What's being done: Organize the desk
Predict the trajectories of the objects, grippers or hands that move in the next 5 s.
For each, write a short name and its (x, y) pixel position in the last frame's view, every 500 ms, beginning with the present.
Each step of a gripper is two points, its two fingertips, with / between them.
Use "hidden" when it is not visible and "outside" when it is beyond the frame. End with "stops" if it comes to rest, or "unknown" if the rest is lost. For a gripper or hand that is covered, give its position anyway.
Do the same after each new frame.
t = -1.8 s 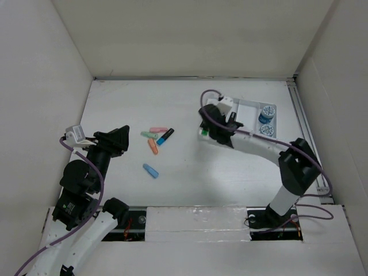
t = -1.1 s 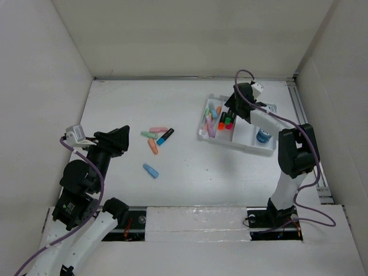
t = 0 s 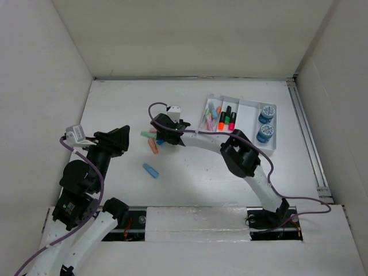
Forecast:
black highlighter with blue cap: (165, 136) (171, 139) (203, 126) (226, 125) (226, 129) stops
blue correction tape: (151, 170) (151, 170) (151, 170) (151, 170) (151, 170) hidden hidden hidden hidden hidden (248, 137)
robot's right gripper: (163, 133)/(175, 134) (168, 134)/(175, 134) (187, 135)/(192, 135) (229, 120)/(234, 123) (207, 122)/(207, 122) (144, 174)/(155, 168) (148, 170)/(158, 165) (162, 165)/(166, 163) (235, 121)/(239, 124) (227, 123)/(228, 123) (157, 146)/(168, 145)

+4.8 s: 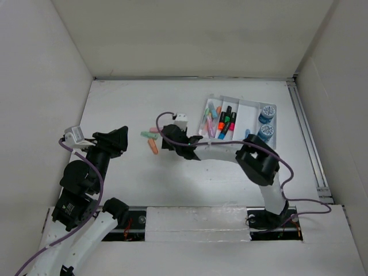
orange correction tape: (153, 146) hidden hidden (170, 136) hidden hidden (243, 128) stops
pink correction tape: (158, 130) (158, 130) (161, 127) (166, 121) stops
green correction tape: (149, 135) hidden hidden (162, 117) stops
robot's right gripper: (165, 139)/(176, 139) (152, 144)/(161, 142) (156, 143)/(158, 143) (164, 149)/(167, 148) (242, 127)/(243, 128) (234, 119)/(236, 121) (168, 111)/(179, 113) (163, 114)/(174, 116) (166, 119)/(174, 120) (172, 123)/(173, 123) (176, 126)/(185, 127)

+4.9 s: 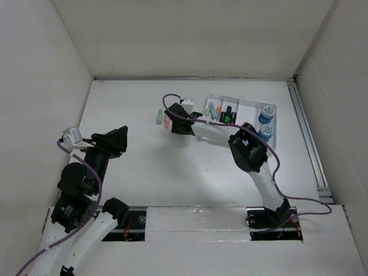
pink correction tape: (167, 121) (168, 121) hidden hidden (250, 118) (246, 128) stops
robot's right gripper: (177, 128)/(185, 129) (163, 120)/(172, 120) (170, 123)/(175, 123) (179, 128)/(182, 128) (233, 112)/(236, 114) (240, 116)/(246, 123) (167, 112)/(177, 114) (155, 117)/(168, 118) (160, 119)/(168, 118) (164, 120)/(168, 119) (184, 111)/(190, 112)

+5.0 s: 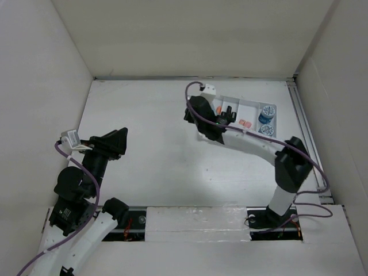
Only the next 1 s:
robot's left gripper: (119, 128)/(125, 126) (121, 128)/(129, 126) (130, 127)/(141, 127)
robot's right gripper: (188, 109)/(193, 110) (240, 117)/(244, 120) (238, 109)/(249, 119)

